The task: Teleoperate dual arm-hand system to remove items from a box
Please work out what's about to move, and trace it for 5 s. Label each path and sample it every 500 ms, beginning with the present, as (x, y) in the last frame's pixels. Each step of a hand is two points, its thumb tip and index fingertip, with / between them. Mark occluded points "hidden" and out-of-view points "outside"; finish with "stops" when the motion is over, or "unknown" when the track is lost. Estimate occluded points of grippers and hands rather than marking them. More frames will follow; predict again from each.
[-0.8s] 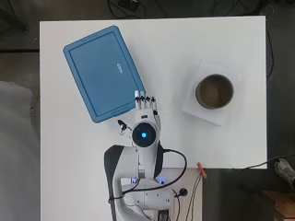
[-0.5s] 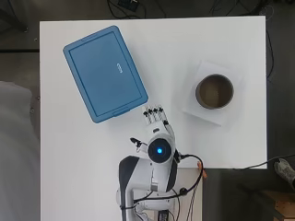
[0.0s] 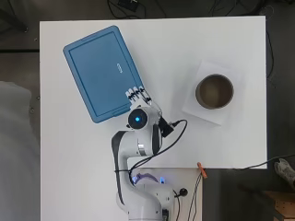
blue plastic lid: (106, 74) (106, 74) (104, 74) (100, 70) (98, 55) (98, 55) (102, 33) (107, 11) (93, 6) (86, 6) (86, 6)
five-fingered robot hand: (128, 126)/(127, 93) (119, 115)/(121, 96) (112, 116)/(114, 100) (101, 114)/(104, 100) (120, 77)/(112, 56) (113, 105)/(113, 82) (113, 96)/(113, 75) (113, 87)/(113, 68) (108, 94)/(108, 79) (106, 93)/(108, 77) (94, 94)/(92, 78)

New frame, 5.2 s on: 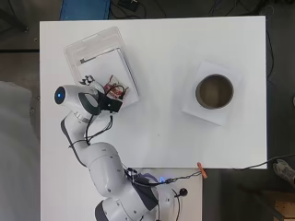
five-fingered robot hand: (85, 97)/(80, 82) (113, 85)/(117, 68) (116, 89)/(125, 72) (117, 90)/(126, 72) (118, 91)/(126, 74) (107, 93)/(111, 78) (104, 96)/(108, 82) (128, 95)/(131, 83) (152, 95)/(155, 84) (174, 94)/(178, 83) (184, 91)/(195, 75)

